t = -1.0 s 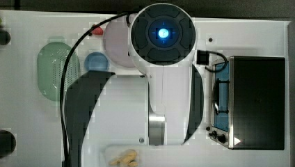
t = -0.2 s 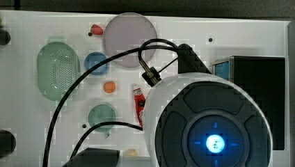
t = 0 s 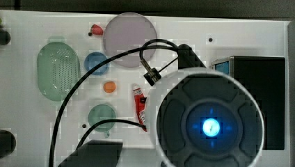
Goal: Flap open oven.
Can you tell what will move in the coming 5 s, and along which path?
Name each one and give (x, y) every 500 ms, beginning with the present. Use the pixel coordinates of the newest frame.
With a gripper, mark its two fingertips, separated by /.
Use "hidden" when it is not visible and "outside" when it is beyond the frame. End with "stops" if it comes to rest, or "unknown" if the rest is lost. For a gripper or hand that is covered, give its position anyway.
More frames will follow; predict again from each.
blue oven door with black handle: (221, 96) hidden (221, 96) (221, 96) (221, 96) (221, 96) (221, 96) (221, 96) (217, 96) (207, 96) (198, 95)
gripper: (173, 105)/(161, 89) (173, 106)/(166, 97) (196, 109)/(187, 103) (230, 106)/(220, 103) (239, 103)/(231, 102) (230, 101)/(223, 100) (229, 101)/(221, 100) (230, 101)/(222, 101) (218, 97)/(211, 97) (201, 94)/(194, 94) (181, 98)/(176, 98)

